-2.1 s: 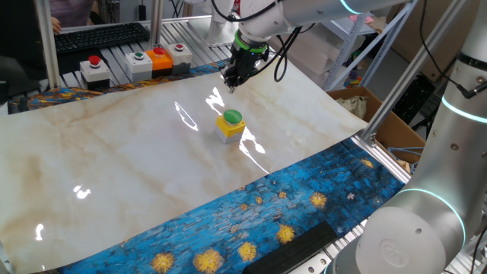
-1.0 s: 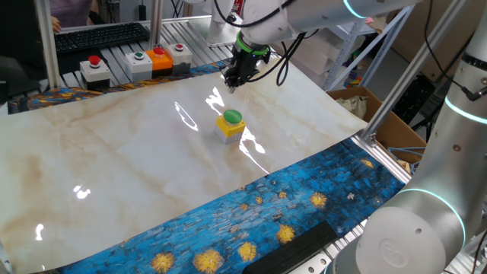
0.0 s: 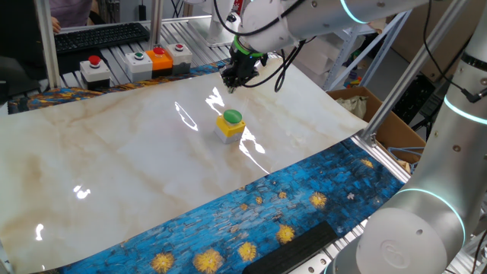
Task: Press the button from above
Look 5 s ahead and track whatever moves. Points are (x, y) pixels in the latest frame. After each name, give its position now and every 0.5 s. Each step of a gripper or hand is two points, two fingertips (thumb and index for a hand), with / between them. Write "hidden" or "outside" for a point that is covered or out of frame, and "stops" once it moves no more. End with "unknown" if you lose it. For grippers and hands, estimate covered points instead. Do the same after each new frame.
gripper: (229, 91)/(229, 91) (229, 92)/(229, 92) (232, 96)/(232, 96) (235, 98)/(235, 98) (234, 103)/(234, 103) (233, 103)/(233, 103) (235, 105)/(235, 105) (236, 109)/(236, 109) (235, 113)/(235, 113) stops

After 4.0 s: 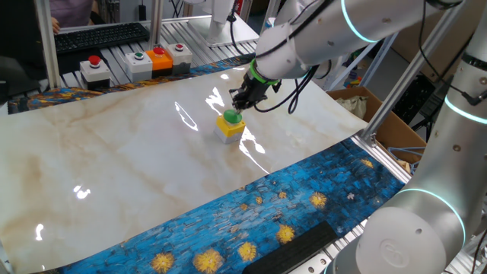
gripper: (235, 113)/(235, 113) (234, 114)/(234, 114) (232, 112)/(232, 112) (227, 110)/(227, 110) (222, 112)/(222, 112) (216, 110)/(216, 110) (214, 109)/(214, 109) (213, 107)/(213, 107) (213, 107)/(213, 107) (213, 107)/(213, 107) (222, 95)/(222, 95)

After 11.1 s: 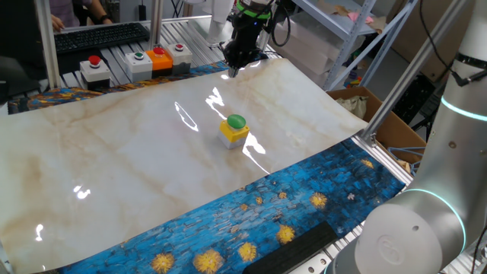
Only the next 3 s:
human hand on the right: (104, 24)/(110, 24) (104, 24)/(110, 24) (104, 24)/(110, 24) outside outside outside (114, 21)/(121, 23)

